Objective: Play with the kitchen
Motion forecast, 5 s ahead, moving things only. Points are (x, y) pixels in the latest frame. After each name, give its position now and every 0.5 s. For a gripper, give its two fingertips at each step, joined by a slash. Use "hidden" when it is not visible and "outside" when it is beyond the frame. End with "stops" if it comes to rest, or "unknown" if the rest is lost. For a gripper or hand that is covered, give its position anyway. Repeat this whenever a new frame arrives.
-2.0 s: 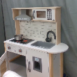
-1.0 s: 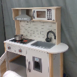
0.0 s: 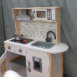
white oven door with window: (3, 67) (4, 68) (7, 67) (10, 67) (14, 67) (16, 66) (17, 65) stops
gripper: outside (0, 64)/(1, 70) (8, 63)/(8, 69) (12, 62)/(12, 68) (16, 59)/(15, 66) (19, 57)/(19, 63) (20, 58)/(20, 64) (18, 59)/(18, 66) (14, 59)/(15, 66) (12, 58)/(13, 65) (10, 57)/(12, 64)

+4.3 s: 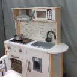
gripper: (12, 59)/(14, 66) (11, 57)/(13, 64) (9, 55)/(12, 62) (7, 54)/(10, 60) (6, 53)/(9, 59) (4, 53)/(8, 58) (2, 52)/(7, 57) (5, 51)/(9, 56) (8, 49)/(13, 54) (12, 49)/(16, 54) (14, 49)/(19, 53)

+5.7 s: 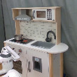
gripper: (14, 49)/(19, 53) (16, 50)/(21, 55) (18, 50)/(23, 55) (18, 49)/(23, 55) (19, 49)/(23, 54) (20, 50)/(22, 52) (21, 50)/(21, 50) stops

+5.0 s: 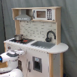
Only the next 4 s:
gripper: (21, 50)/(21, 50) (21, 50)/(21, 50) (20, 50)/(21, 50) (18, 50)/(23, 49) (18, 49)/(23, 49) (17, 49)/(22, 50) (14, 51)/(20, 52) (12, 52)/(18, 54) (10, 54)/(16, 55)

